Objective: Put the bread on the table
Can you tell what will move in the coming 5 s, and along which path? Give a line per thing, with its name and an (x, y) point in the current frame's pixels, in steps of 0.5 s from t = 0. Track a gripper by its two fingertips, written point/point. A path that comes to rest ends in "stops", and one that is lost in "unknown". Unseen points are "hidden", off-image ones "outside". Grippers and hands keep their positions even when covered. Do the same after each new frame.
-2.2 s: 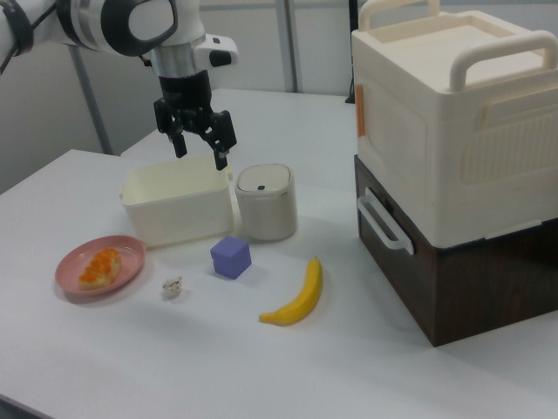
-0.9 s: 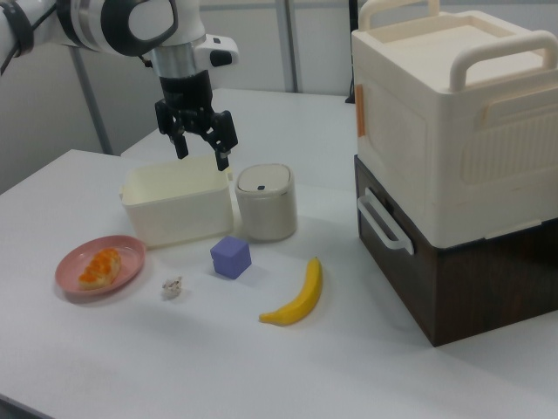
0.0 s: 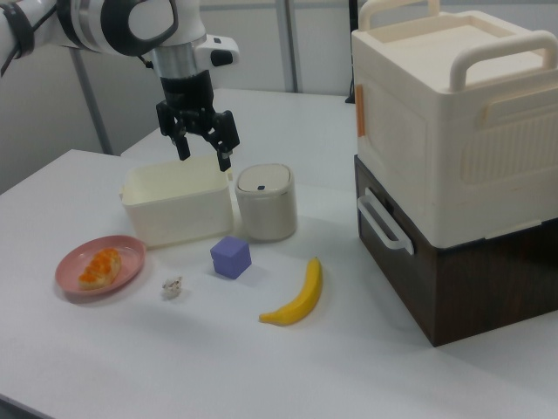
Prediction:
golden bread roll: (100, 269) (100, 269) (100, 269) (100, 269) (100, 269) (100, 269) (100, 270) (99, 270) (105, 269) (121, 268) (141, 267)
gripper: (226, 170)/(189, 160) (227, 173)/(190, 164) (212, 195)/(174, 193) (170, 226)/(125, 238) (130, 233)/(89, 248) (103, 239)/(71, 246) (94, 251)/(63, 256) (114, 267)/(84, 271) (113, 276)/(100, 278) (119, 267)/(115, 269) (132, 270)/(128, 271)

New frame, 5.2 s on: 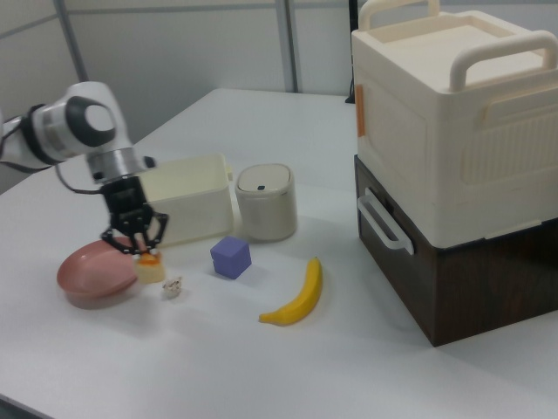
golden bread roll: (149, 266) (197, 285) (227, 314) (244, 331) (246, 330) stops
gripper: (152, 271)/(147, 273) (208, 289)/(202, 291) (224, 294)/(203, 301) (235, 271)/(188, 287) (235, 224)/(192, 232) (242, 186)/(204, 181) (243, 173)/(211, 161) (239, 154)/(210, 142) (237, 151)/(208, 138) (229, 162)/(198, 150) (229, 166)/(196, 155)

